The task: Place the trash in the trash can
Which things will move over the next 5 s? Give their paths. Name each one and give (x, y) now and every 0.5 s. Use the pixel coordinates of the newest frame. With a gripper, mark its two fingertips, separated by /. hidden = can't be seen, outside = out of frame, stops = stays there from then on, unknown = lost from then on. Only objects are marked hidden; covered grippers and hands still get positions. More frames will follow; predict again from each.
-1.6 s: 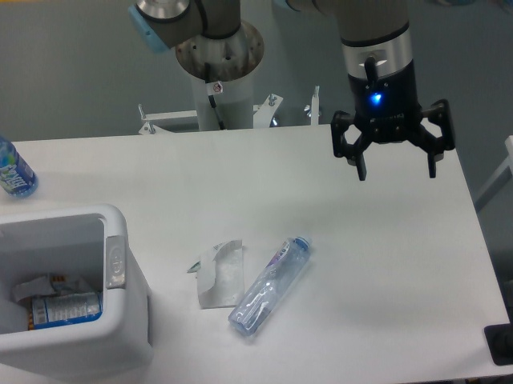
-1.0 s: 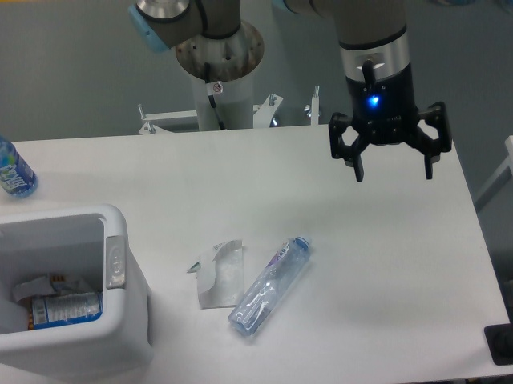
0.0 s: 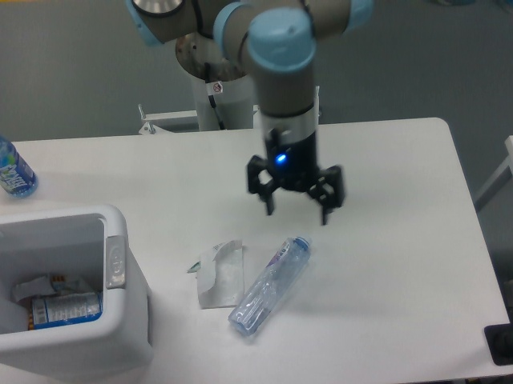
white plastic wrapper: (220, 274) (220, 274) (220, 274) (221, 272) (221, 270) (224, 269) (233, 272) (224, 267) (131, 263) (91, 277) (90, 298)
gripper: (323, 219)/(273, 211) (249, 258)/(207, 241) (234, 273)/(195, 256) (225, 281)/(191, 267) (210, 274)/(210, 274) (208, 260)/(208, 260) (216, 256)/(216, 256) (212, 243)/(212, 243) (116, 232)/(116, 232) (65, 255)/(14, 234) (77, 250)/(3, 219)

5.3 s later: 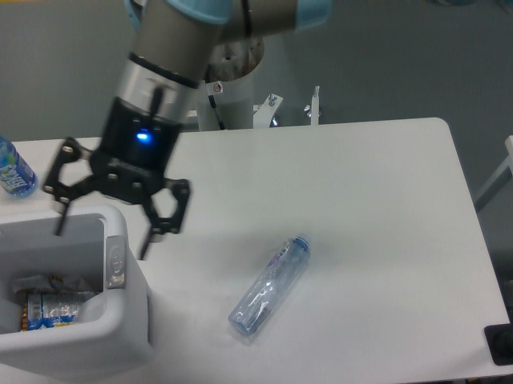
clear plastic bottle: (270, 286) (270, 286) (270, 286) (270, 286) (270, 286) (270, 286) (270, 286) (269, 285) (270, 286) (270, 301) (268, 333)
gripper: (138, 255)/(64, 232) (255, 259)/(188, 252) (295, 274)/(240, 256) (300, 302)/(260, 275) (281, 319)/(244, 291) (271, 321)/(236, 294) (271, 320)/(237, 294) (267, 317)/(241, 298) (265, 316)/(244, 301) (268, 322)/(246, 307) (277, 368)/(248, 356)

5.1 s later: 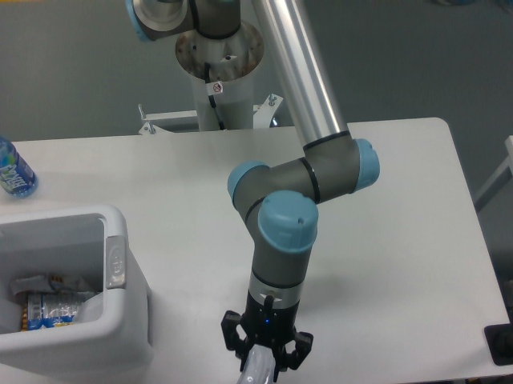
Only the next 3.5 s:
clear plastic bottle: (268, 340) (229, 333) (127, 304) (43, 286) (48, 302) (53, 310) (51, 313) (50, 316)
gripper: (275, 375)/(245, 366) (256, 375)/(215, 369) (141, 337)/(90, 323) outside (8, 313)/outside (117, 304)/(34, 280) (313, 276)/(228, 271) (376, 229)/(297, 220)

